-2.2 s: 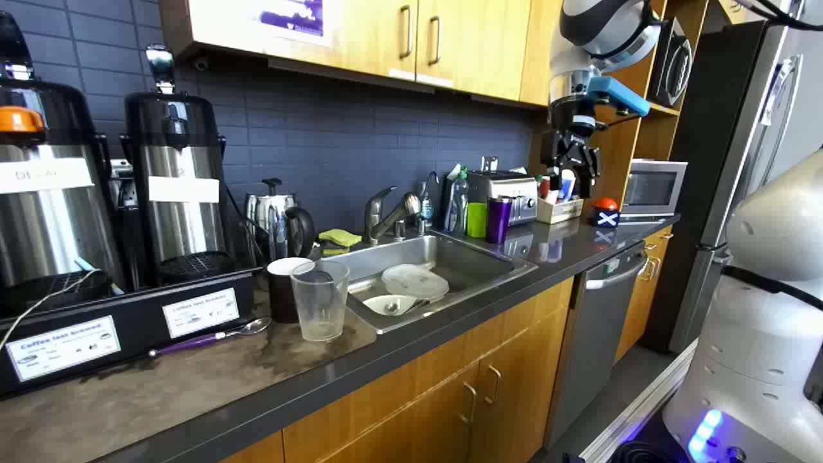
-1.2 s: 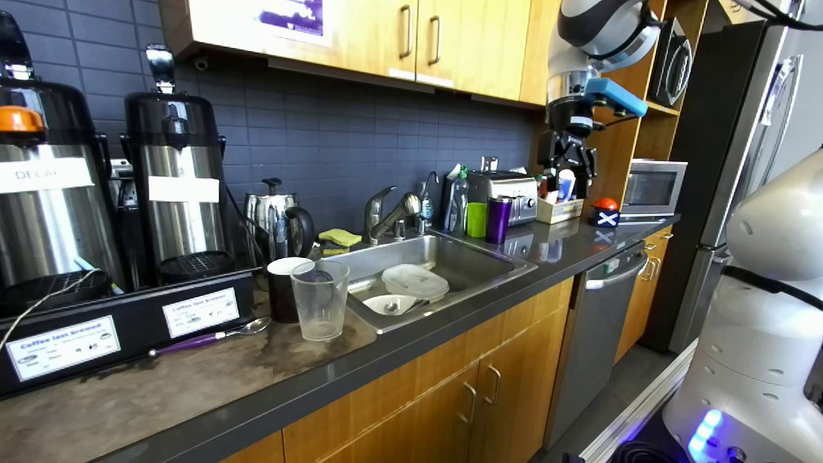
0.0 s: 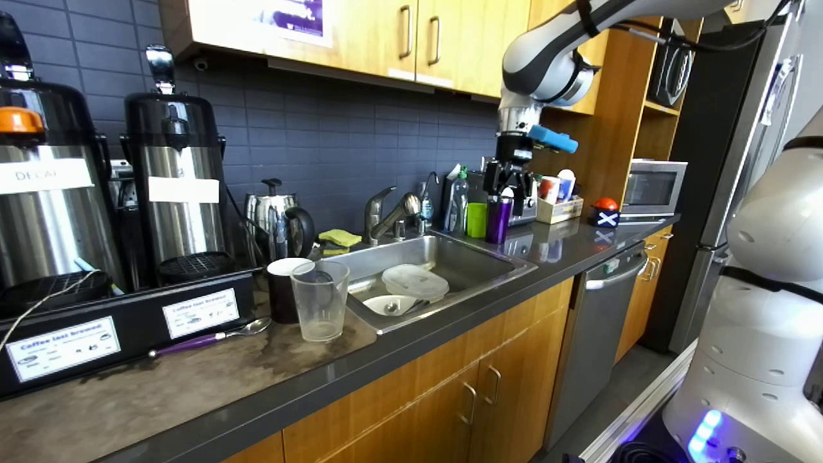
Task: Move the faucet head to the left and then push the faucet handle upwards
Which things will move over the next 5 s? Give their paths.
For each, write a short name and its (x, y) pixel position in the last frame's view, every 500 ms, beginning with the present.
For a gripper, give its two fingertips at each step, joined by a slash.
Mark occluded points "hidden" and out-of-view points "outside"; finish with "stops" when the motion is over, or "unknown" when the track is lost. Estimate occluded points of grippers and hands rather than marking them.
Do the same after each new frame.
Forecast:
metal faucet spout: (399, 212) (399, 212) (399, 212) (399, 212) (399, 212) (398, 212) (397, 213) (397, 213) (392, 213) (385, 213) (377, 213)
gripper: (516, 217)/(494, 215) (492, 208)/(471, 208) (472, 201)/(451, 201) (467, 205)/(446, 206) (461, 206)/(440, 208) (456, 207)/(435, 209) (451, 207)/(430, 209) (441, 206)/(420, 208) (432, 207)/(410, 208) (422, 208)/(401, 209) (410, 211)/(389, 213)

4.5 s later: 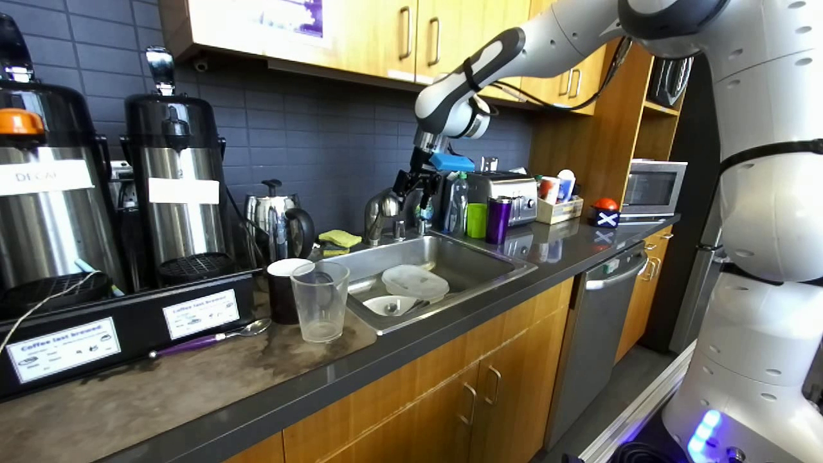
metal faucet spout: (385, 213) (376, 213) (368, 213) (362, 213) stops
gripper: (422, 209)/(400, 210) (409, 212)/(388, 213) (397, 211)/(375, 213) (391, 209)/(369, 210) (391, 212)/(368, 211) (388, 216)/(364, 213) (381, 214)/(357, 212) (379, 216)/(355, 213) (384, 217)/(359, 214) (406, 223)/(381, 220) (436, 226)/(410, 224)

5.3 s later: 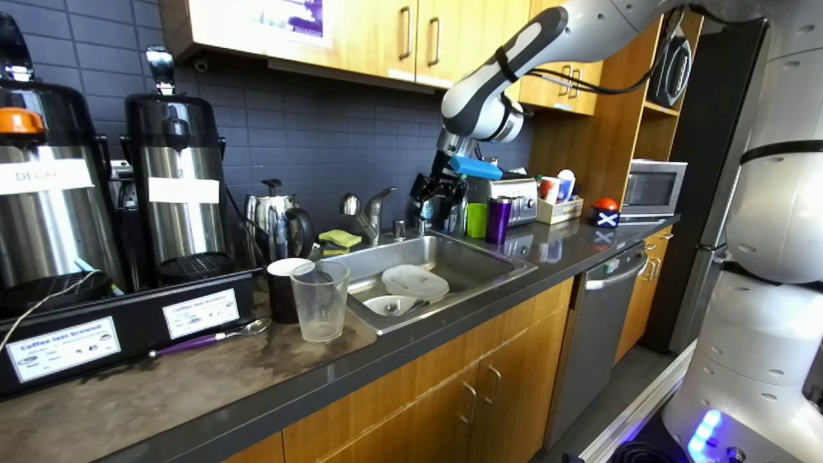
gripper: (443, 218)/(417, 216) (438, 206)/(413, 203) (427, 203)/(406, 200) (408, 205)/(402, 203) (403, 200)/(403, 200) (398, 198)/(398, 198) (398, 193)/(397, 193) (396, 192)/(395, 192) (392, 190)/(392, 190) stops

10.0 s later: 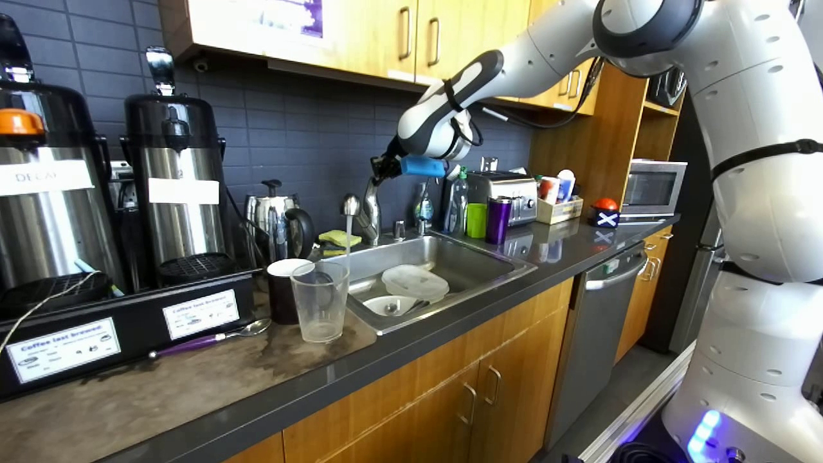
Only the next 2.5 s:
gripper: (376, 183)/(375, 183) (378, 182)/(378, 182) (380, 158)/(380, 158) (391, 174)/(390, 174) (417, 202)/(417, 202) (461, 220)/(461, 220)

